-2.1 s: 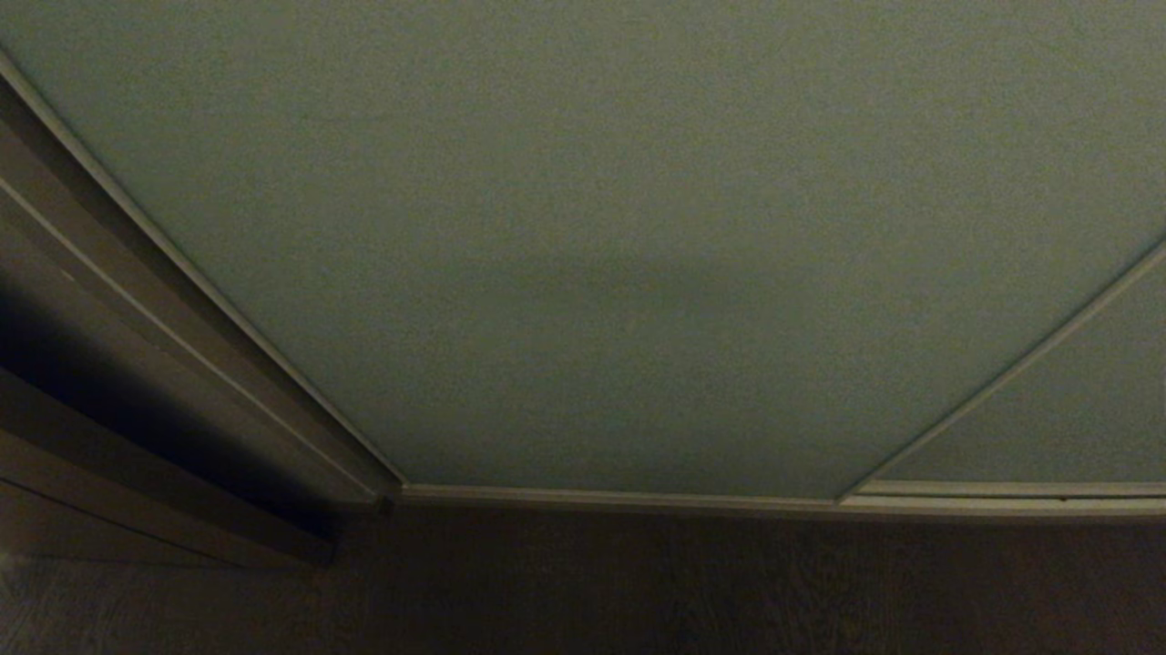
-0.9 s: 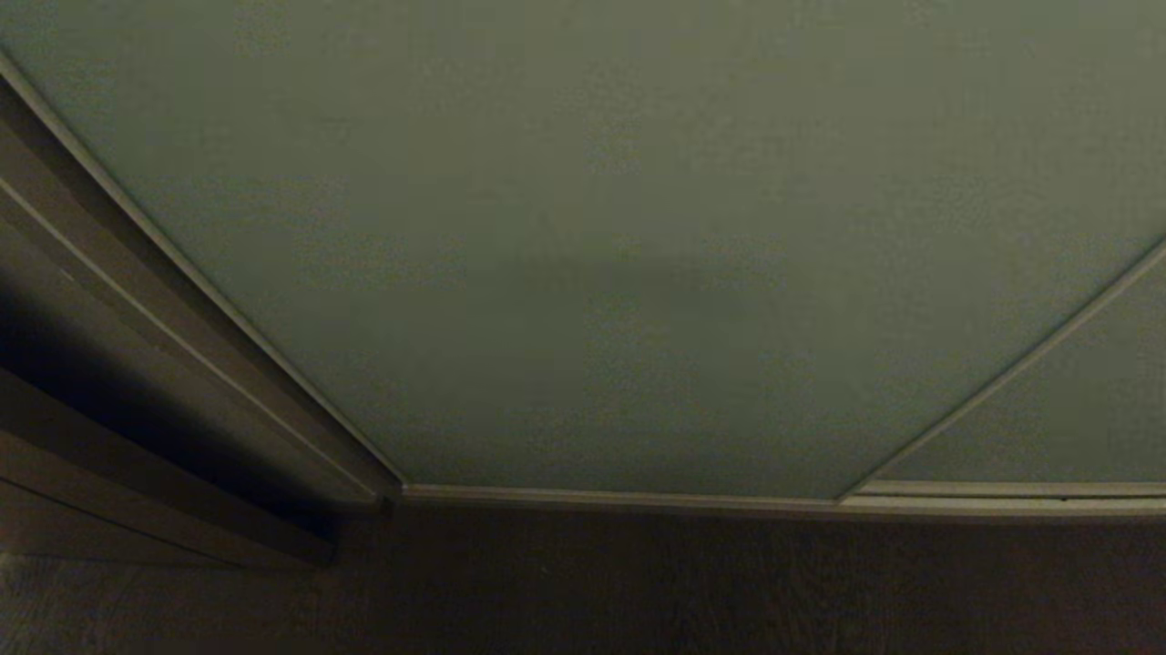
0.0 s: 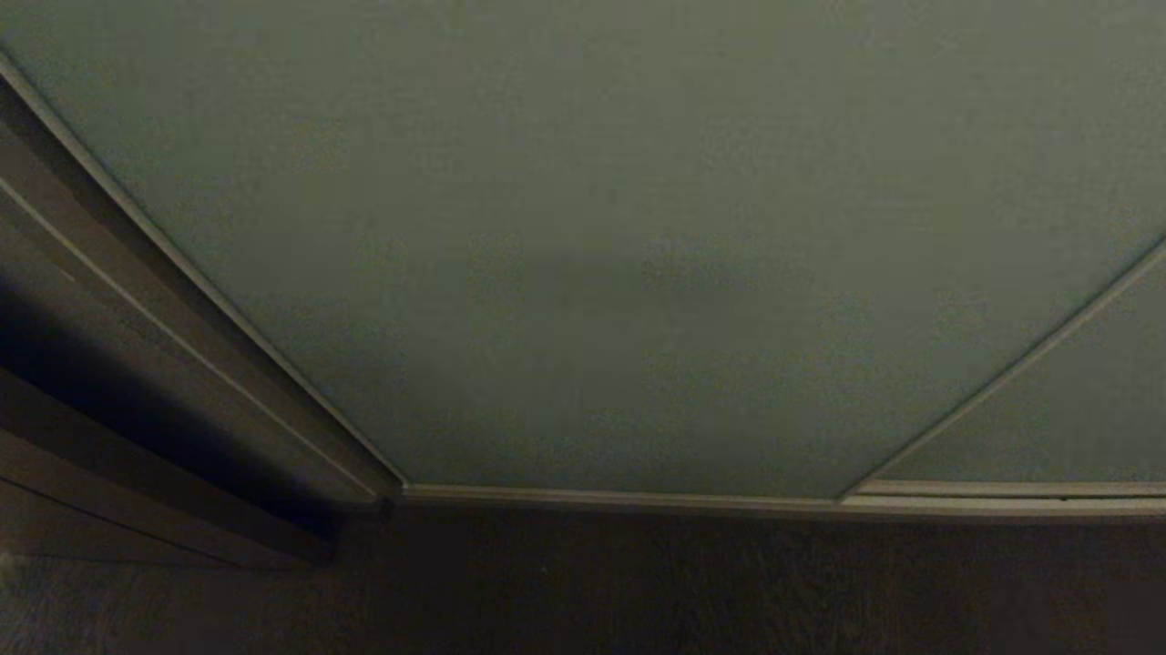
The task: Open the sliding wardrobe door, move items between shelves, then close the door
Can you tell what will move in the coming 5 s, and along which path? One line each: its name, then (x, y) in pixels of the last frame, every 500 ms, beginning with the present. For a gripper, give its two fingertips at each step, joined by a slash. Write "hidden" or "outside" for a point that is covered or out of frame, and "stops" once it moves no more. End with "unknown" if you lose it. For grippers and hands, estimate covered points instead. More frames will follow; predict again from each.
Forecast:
pale green sliding wardrobe door: (616, 209) (616, 209) (616, 209) (616, 209) (616, 209) (620, 210) (633, 212) (646, 215) (657, 216) (665, 218) (681, 221)

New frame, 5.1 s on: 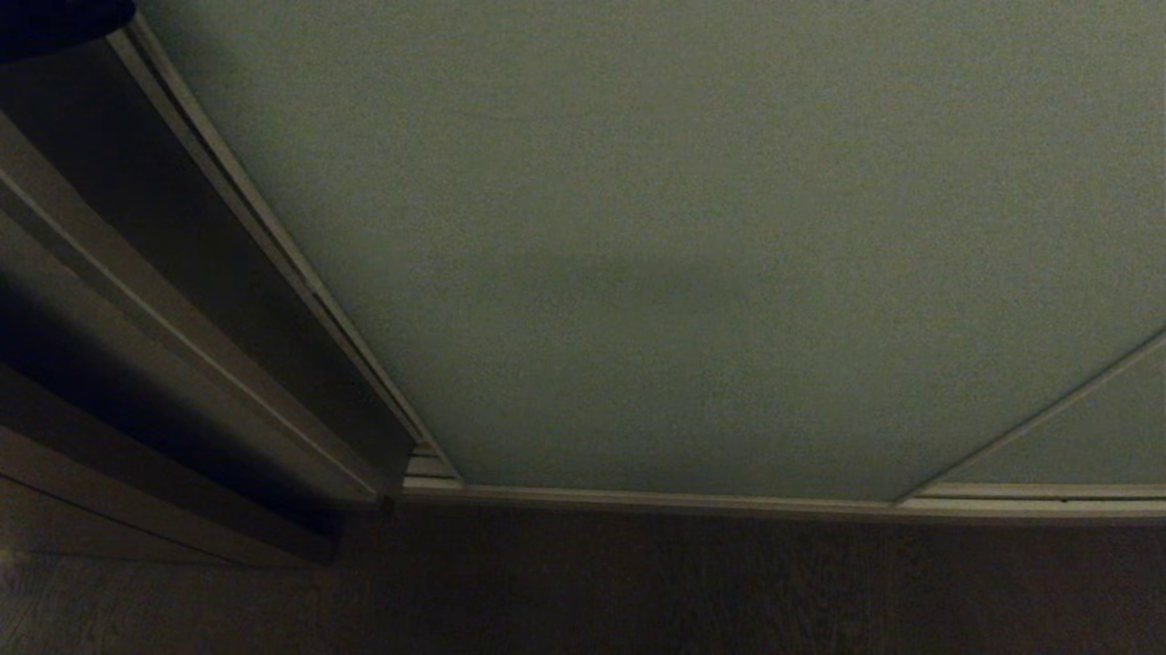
pale green sliding wardrobe door: (687, 222) (773, 235) (878, 247) (955, 273) (1011, 308) (1044, 358) (1059, 406) (1071, 455) (1079, 499) stops
blue plush toy with pink shirt: hidden hidden (497, 189) (497, 189) (497, 189) (497, 189) (496, 195) (494, 209) (492, 229) stops
robot's left gripper: outside outside (213, 114)/(216, 114) (8, 440)/(10, 440) outside outside outside outside outside outside (159, 188)/(177, 189)

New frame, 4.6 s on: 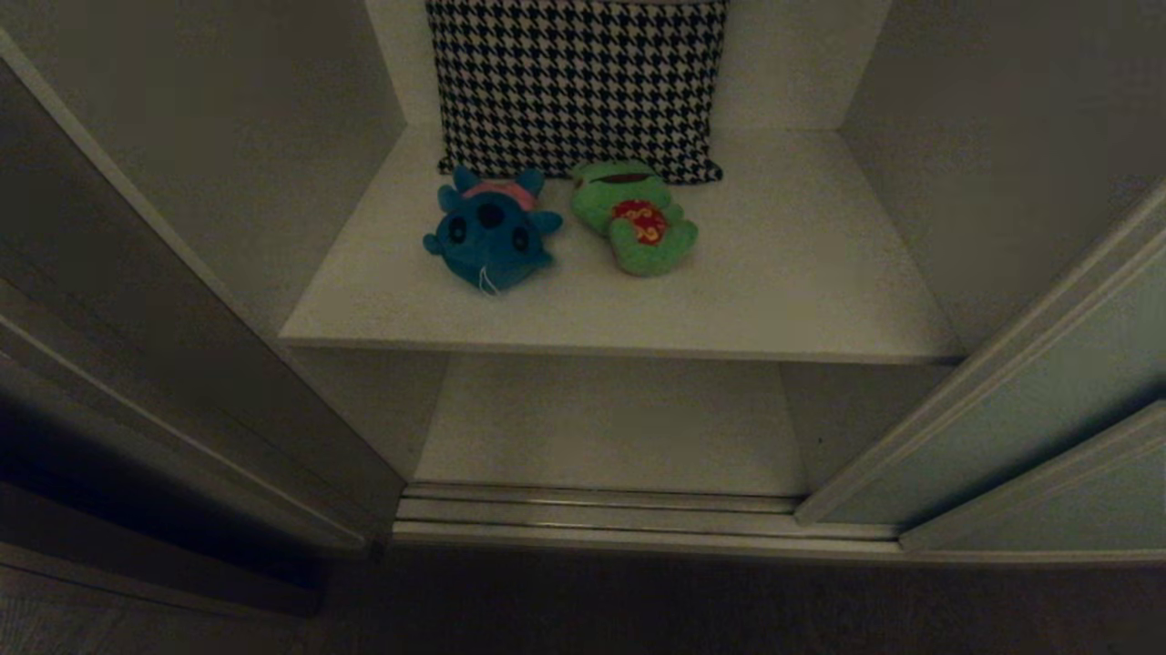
blue plush toy with pink shirt: (492, 229) (492, 229) (492, 229) (492, 229) (492, 229) (484, 213) (470, 187) (456, 160) hidden hidden hidden
robot's left gripper: outside (225, 185)/(258, 185) (378, 234)/(442, 223) (400, 242)/(474, 218) (425, 243)/(496, 215) (452, 256)/(520, 228) (467, 243)/(507, 225) (445, 186)/(467, 175) (165, 163)/(206, 157) outside outside

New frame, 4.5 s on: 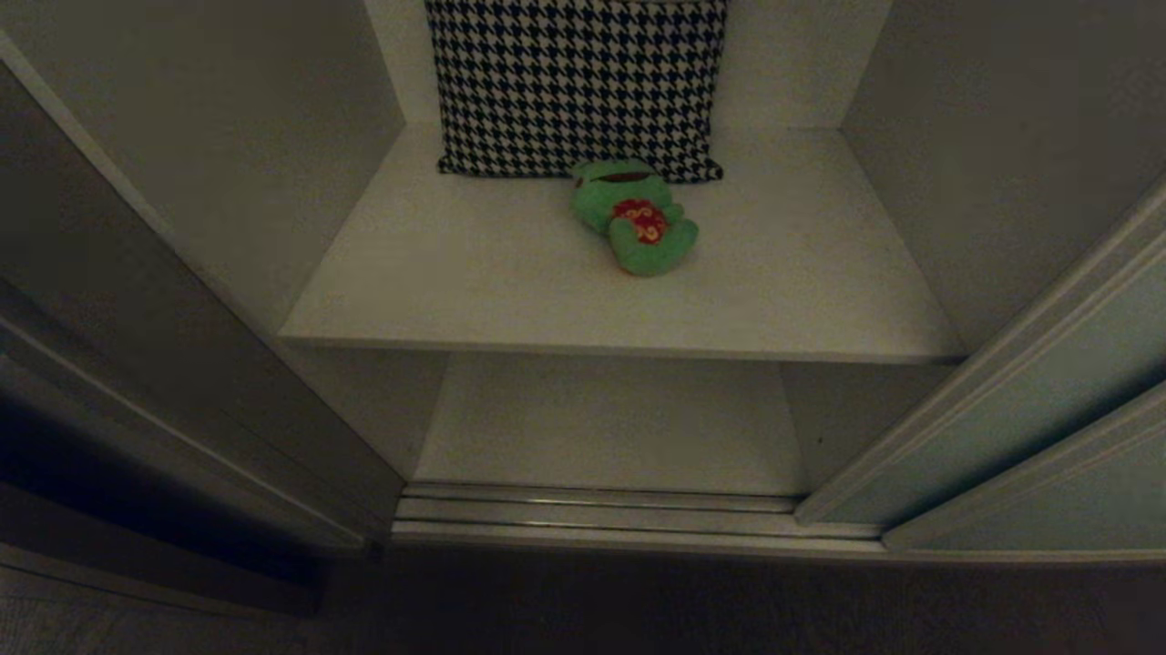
pale green sliding wardrobe door: (1075, 493) (1075, 493) (1075, 493) (1075, 493) (1075, 492) (1072, 428) (1071, 404) (1072, 396) (1075, 389) (1081, 380) (1086, 371)

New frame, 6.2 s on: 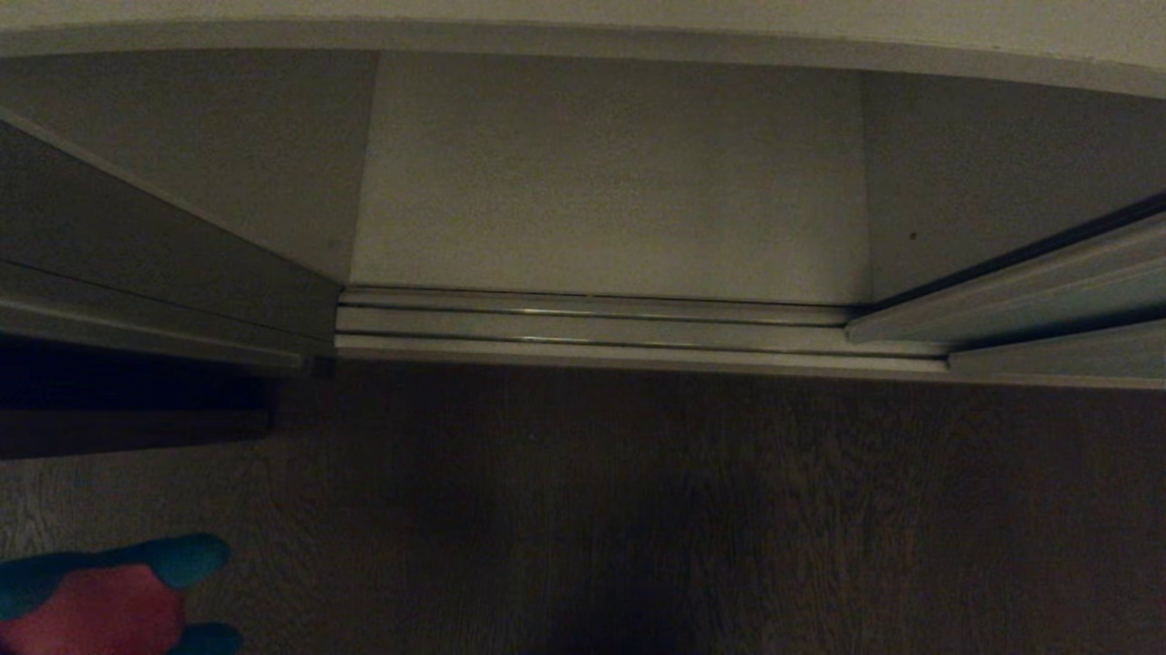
blue plush toy with pink shirt: (62, 639) (142, 560) (337, 473) (405, 326) (435, 232) (442, 200) (437, 183) (442, 181) (450, 184) (454, 187) (435, 194)
robot's left gripper: outside (103, 628)/(141, 641) (303, 495)/(326, 503) (395, 329)/(415, 330) (425, 260)/(445, 258) (433, 228)/(452, 226) (424, 219)/(453, 212) (421, 213)/(472, 200) (421, 218)/(481, 205) (406, 215)/(472, 200) (405, 249)/(436, 246)

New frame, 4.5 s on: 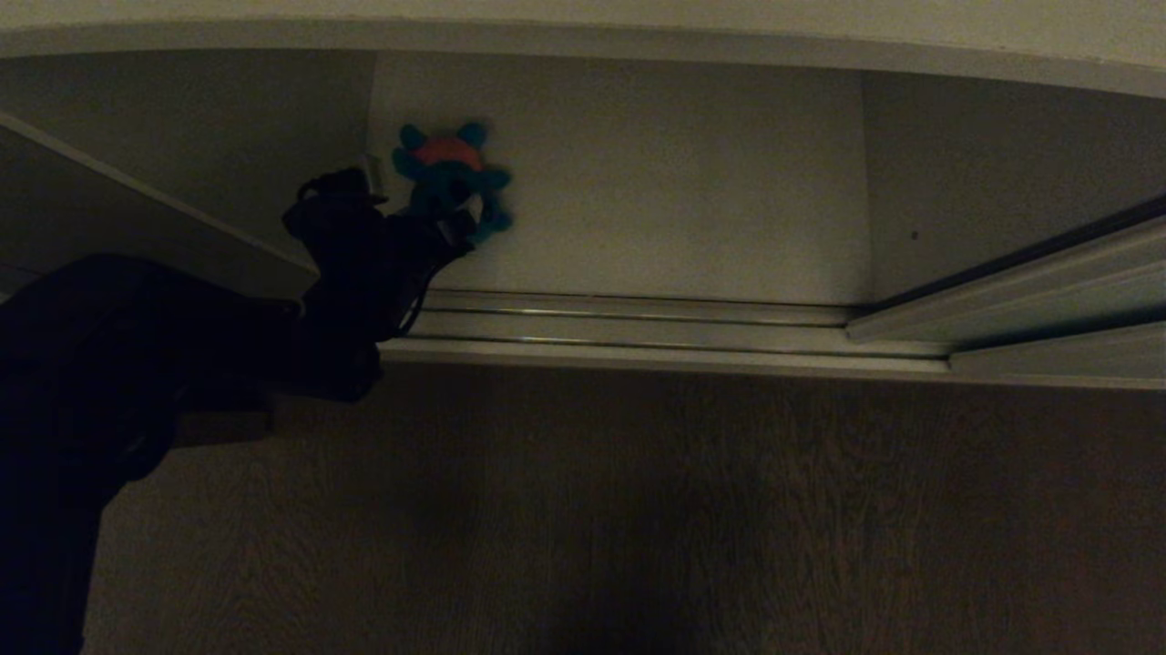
pale green sliding wardrobe door: (1086, 357) (1086, 357) (1086, 357) (1086, 357) (1086, 357) (1086, 357) (1086, 357) (1085, 360) (1083, 369) (1079, 380) (1074, 390)
blue plush toy with pink shirt: (454, 187) (433, 194) (429, 196) (430, 196) (430, 196) (430, 196) (430, 196) (435, 208) (448, 237) (463, 273) (474, 307)
robot's left gripper: (405, 215)/(472, 201) (404, 247)/(428, 245) (335, 280)/(336, 280) (146, 458)/(148, 458) outside outside stops

